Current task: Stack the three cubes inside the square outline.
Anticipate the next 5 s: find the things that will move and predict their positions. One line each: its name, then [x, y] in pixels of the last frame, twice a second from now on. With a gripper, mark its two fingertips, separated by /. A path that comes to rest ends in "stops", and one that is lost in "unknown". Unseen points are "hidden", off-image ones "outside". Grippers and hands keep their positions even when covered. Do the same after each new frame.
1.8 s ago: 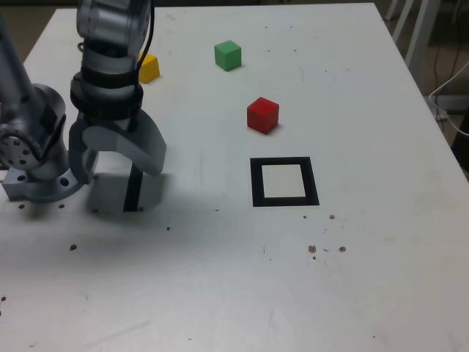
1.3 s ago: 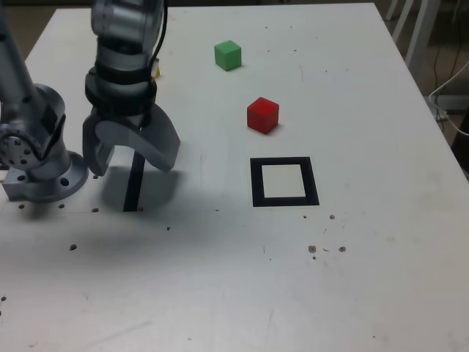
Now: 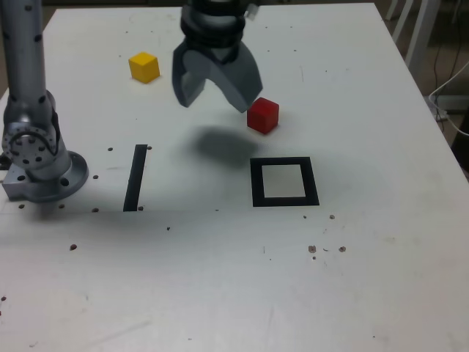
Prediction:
red cube: [262, 115] [262, 115] [262, 115] [260, 116] [258, 117] [256, 128] [255, 141] [265, 157] [275, 171] [281, 176] [285, 179]
gripper: [248, 126]/[195, 101] [265, 128]/[218, 99] [278, 136]/[236, 106] [266, 130]/[245, 116] [257, 131]/[243, 122] [255, 137]/[240, 128] [255, 157]/[238, 149] [274, 176]/[255, 170] [279, 191]/[260, 185] [288, 198]/[268, 192] [327, 210]/[271, 193]

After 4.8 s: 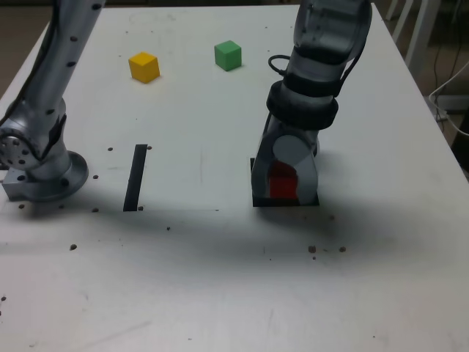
gripper: [315, 207]/[270, 193] [327, 207]/[270, 190] [312, 152]/[251, 140] [238, 91]/[180, 84] [203, 69]/[150, 66] [179, 66]/[133, 66] [161, 75]/[120, 73] [163, 73]/[125, 72] [156, 78]/[128, 75] [143, 79]/[129, 77] [148, 80]/[134, 78]

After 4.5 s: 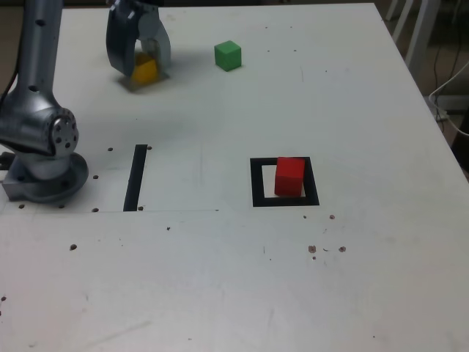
yellow cube: [143, 67] [148, 65] [153, 63] [176, 65] [206, 74] [230, 86] [254, 106] [268, 122] [281, 136] [284, 144] [288, 152]
gripper: [142, 79]/[129, 77] [148, 80]/[134, 78] [156, 75]/[142, 73] [185, 77]/[170, 75] [212, 89]/[195, 86] [237, 100]/[219, 96] [261, 124]/[243, 117] [275, 142]/[256, 133] [287, 154]/[268, 145] [290, 165]/[272, 156] [304, 177]/[271, 160]

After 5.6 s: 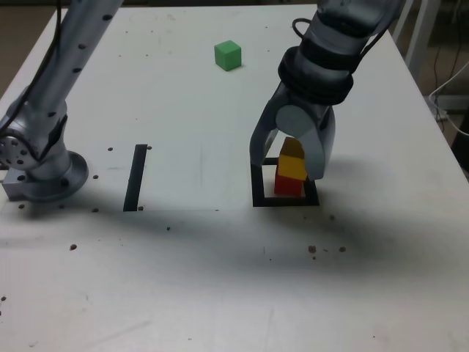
gripper: [325, 189]/[266, 158] [316, 190]/[259, 159] [323, 165]/[262, 137] [295, 111]/[236, 92] [259, 70]/[204, 58] [241, 56]/[191, 48] [248, 53]/[204, 48] [253, 59]/[212, 55] [243, 66]/[209, 64] [226, 71]/[213, 70] [226, 71]/[213, 69]

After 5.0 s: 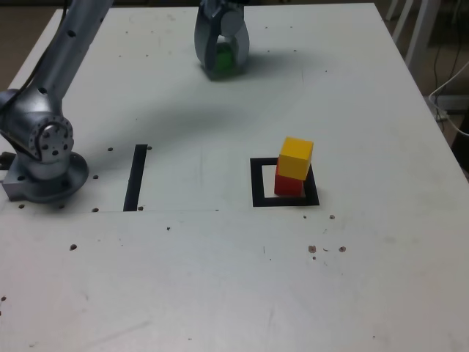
green cube: [223, 57] [232, 51] [242, 50] [252, 61] [263, 80] [275, 99] [288, 111] [292, 121] [291, 129] [292, 135] [292, 137]
gripper: [226, 71]/[213, 69] [232, 65]/[218, 63] [249, 64]/[233, 60] [260, 79]/[242, 75] [270, 100]/[251, 94] [282, 122]/[261, 115] [297, 134]/[277, 126] [299, 142]/[279, 134] [299, 150]/[278, 141] [329, 170]/[271, 145] [332, 164]/[266, 135]

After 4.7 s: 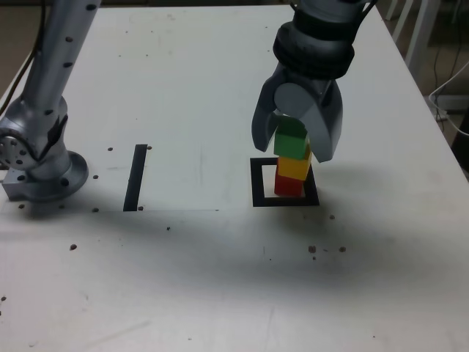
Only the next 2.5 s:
gripper: [335, 172]/[271, 144] [319, 144]/[251, 118] [254, 112]/[186, 89] [185, 126]/[118, 102] [159, 159]/[91, 141] [156, 180]/[90, 166]

